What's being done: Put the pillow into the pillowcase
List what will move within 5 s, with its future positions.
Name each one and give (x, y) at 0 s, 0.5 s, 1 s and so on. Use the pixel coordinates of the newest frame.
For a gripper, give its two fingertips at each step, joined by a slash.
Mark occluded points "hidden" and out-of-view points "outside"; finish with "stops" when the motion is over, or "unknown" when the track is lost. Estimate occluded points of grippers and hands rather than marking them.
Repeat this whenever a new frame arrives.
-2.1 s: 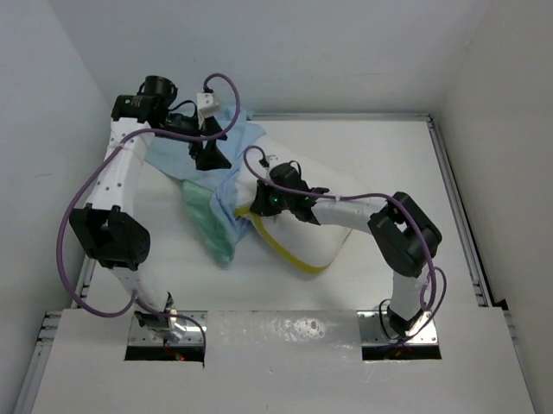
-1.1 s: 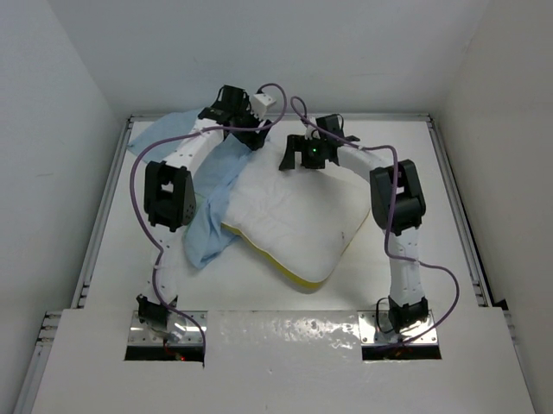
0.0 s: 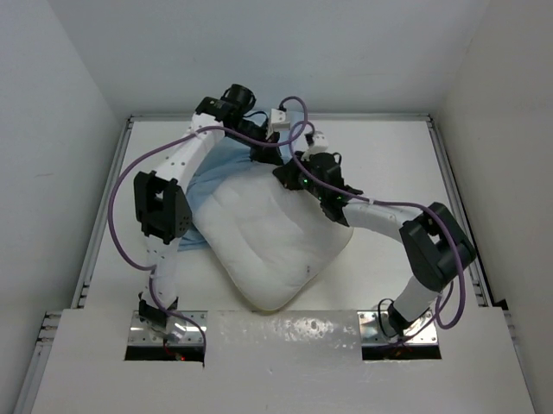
white pillow with yellow band: (271, 233) (304, 227) (304, 227) (306, 222) (309, 212) (303, 189) (299, 184) (296, 180) (295, 179) (284, 183) (276, 179)
blue and green pillowcase: (220, 173) (271, 160) (276, 160) (281, 158) (286, 154) (273, 147) (267, 151) (262, 155) (261, 155) (259, 154) (269, 147)
robot's left gripper: (284, 164)/(284, 166) (275, 170)/(277, 191) (200, 166)/(215, 178) (206, 198)/(212, 203) (215, 185)/(216, 186) (258, 197)/(257, 198) (254, 191)/(254, 196) (233, 137)/(239, 154) (286, 139)/(298, 160) (291, 138)/(292, 139) (297, 156)/(297, 157)
robot's right gripper: (277, 169)/(278, 169) (327, 165)/(353, 176) (253, 154)/(280, 145) (237, 206)/(258, 197) (264, 163)/(265, 163) (267, 111)/(268, 112) (254, 122)/(279, 133) (296, 139)/(311, 137) (330, 164)/(353, 168) (319, 171)/(320, 171) (292, 158)/(292, 158)

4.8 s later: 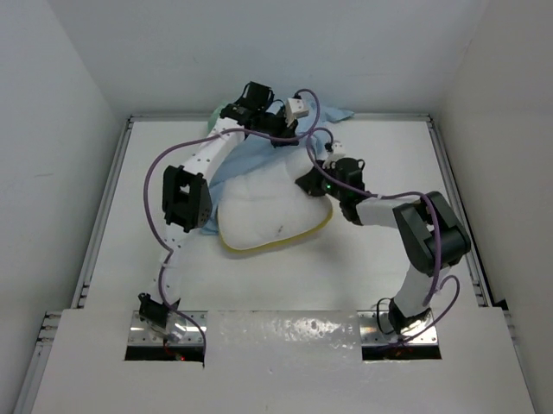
white pillow with yellow band: (271, 190) (282, 164) (291, 165) (296, 166) (298, 164) (290, 148) (289, 148) (291, 162) (292, 173) (292, 172) (286, 173)
blue and green pillowcase: (257, 152) (283, 141) (289, 138) (292, 136) (292, 136) (284, 144) (277, 147) (272, 148) (270, 150) (269, 150) (265, 155)
robot's left gripper: (300, 143)/(301, 144) (294, 169)/(294, 170) (250, 144)/(258, 158) (207, 186)/(222, 196) (223, 189)/(224, 190) (219, 170)/(220, 171) (221, 130)/(221, 131) (218, 184)/(219, 185) (191, 186)/(197, 208) (260, 124)/(274, 145) (241, 154)/(242, 154)
robot's right gripper: (298, 179)/(299, 179) (319, 161)/(320, 161) (327, 156)/(345, 157) (252, 217)/(262, 189) (263, 194)/(264, 193) (256, 120)/(257, 119) (243, 125)/(266, 117) (299, 167)/(302, 166) (331, 188)/(357, 193) (321, 182)/(344, 191) (326, 190)/(328, 191)

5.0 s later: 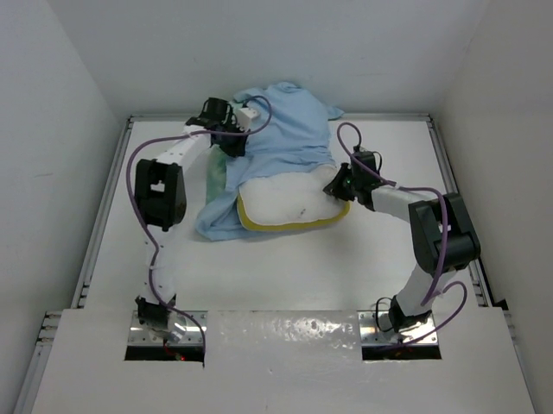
white pillow with yellow band: (287, 173) (260, 196) (252, 207) (251, 211) (252, 197) (257, 174) (257, 169) (256, 173) (256, 173) (255, 172) (257, 166)
blue and green pillowcase: (266, 154) (225, 190) (216, 200) (218, 202) (232, 183) (254, 156) (262, 146) (262, 147) (262, 147) (260, 147) (257, 149)
robot's left gripper: (241, 154)/(242, 155) (184, 177)/(200, 196) (270, 150)/(279, 170) (271, 169)/(272, 170) (286, 160)/(286, 162) (291, 169)/(291, 173) (227, 148)/(237, 162) (136, 168)/(160, 174) (161, 180)/(180, 186) (181, 194)/(182, 195) (187, 202)/(187, 203)
robot's right gripper: (326, 190)/(328, 191) (302, 187)/(302, 187) (302, 191)/(303, 191) (300, 195)/(300, 195) (271, 179)/(272, 179) (296, 168)/(300, 170) (310, 188)/(311, 187) (285, 228)/(312, 222) (282, 200)/(308, 198) (240, 221)/(260, 196) (215, 221)/(225, 196)

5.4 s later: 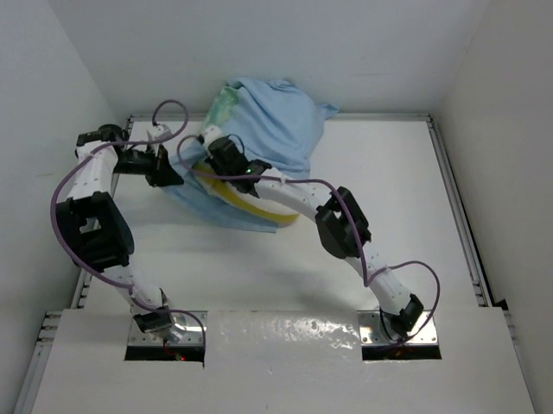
white pillow with yellow band: (259, 161) (265, 137) (240, 127) (245, 134) (249, 133) (250, 134) (251, 133) (266, 98) (261, 114) (256, 123) (278, 75)
blue and green pillowcase: (255, 150) (259, 138) (223, 123) (224, 127) (226, 117) (226, 115) (226, 111) (242, 94) (249, 124) (254, 131) (278, 79)
robot's left gripper: (185, 182)/(185, 183) (214, 114)/(214, 116) (208, 57)/(208, 58) (208, 43)/(209, 43) (202, 27)/(202, 28) (201, 24)/(202, 25) (200, 23)/(201, 24) outside outside outside outside
robot's right gripper: (225, 164)/(225, 164) (242, 100)/(242, 100) (220, 105)/(251, 92) (263, 122)/(299, 111) (260, 168)/(291, 149) (198, 202)/(230, 186) (241, 176)/(255, 174) (342, 99)/(343, 99) (380, 1)/(381, 1) outside (395, 17)/(396, 17)

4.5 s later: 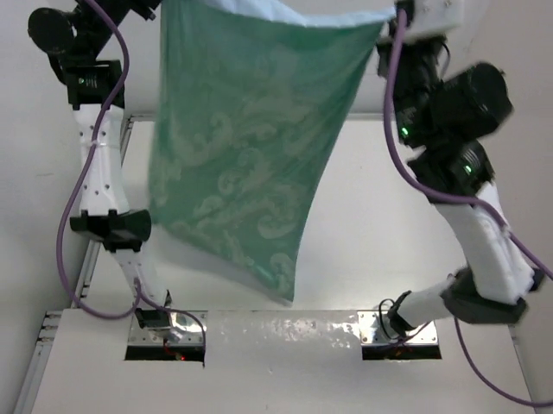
white pillow with yellow band: (255, 125) (278, 74) (283, 115) (292, 108) (317, 93) (272, 134) (189, 191) (187, 195) (194, 196) (309, 188) (318, 186)
blue and green pillowcase: (252, 134) (278, 79) (282, 119) (290, 113) (315, 96) (277, 135) (201, 196) (200, 202) (205, 203) (296, 190) (304, 188)
robot's left gripper: outside outside outside outside outside outside (121, 94)/(127, 93) (106, 121)/(128, 119) (87, 160)/(112, 156) (135, 171)/(156, 173) (181, 199)/(200, 203)
robot's right gripper: (393, 5)/(394, 5) outside (391, 3)/(391, 3) outside outside (217, 67)/(218, 67) (168, 235)/(176, 193) (271, 185)/(301, 173) (266, 207)/(266, 207) (348, 127)/(377, 131) (238, 210)/(257, 193)

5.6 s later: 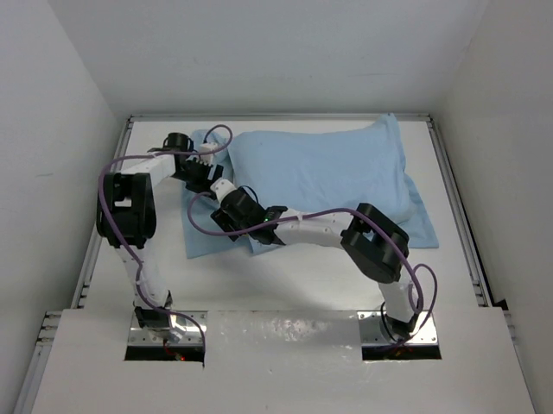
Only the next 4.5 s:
white pillow with yellow band: (320, 185) (330, 179) (337, 167) (329, 164) (312, 160) (307, 158) (307, 158) (307, 158) (302, 130) (304, 156)
blue and green pillowcase: (307, 186) (317, 181) (325, 172) (321, 166) (307, 164) (302, 164) (302, 164) (302, 164) (295, 131) (289, 150)
robot's left gripper: (208, 193)/(222, 198) (215, 197)/(216, 197) (205, 180)/(206, 181) (237, 143)/(237, 144) (210, 111)/(211, 111) (177, 103)/(198, 109) (181, 170)/(201, 171) (205, 165)/(207, 165) (182, 133)/(182, 134) (36, 17)/(39, 19)
robot's right gripper: (229, 225)/(244, 210) (250, 211)/(251, 210) (279, 167)/(279, 167) (239, 189)/(251, 185) (287, 128)/(323, 119) (388, 208)/(417, 217) (384, 217)/(410, 229) (393, 227)/(396, 229) (407, 181)/(407, 181) (532, 68)/(533, 68)

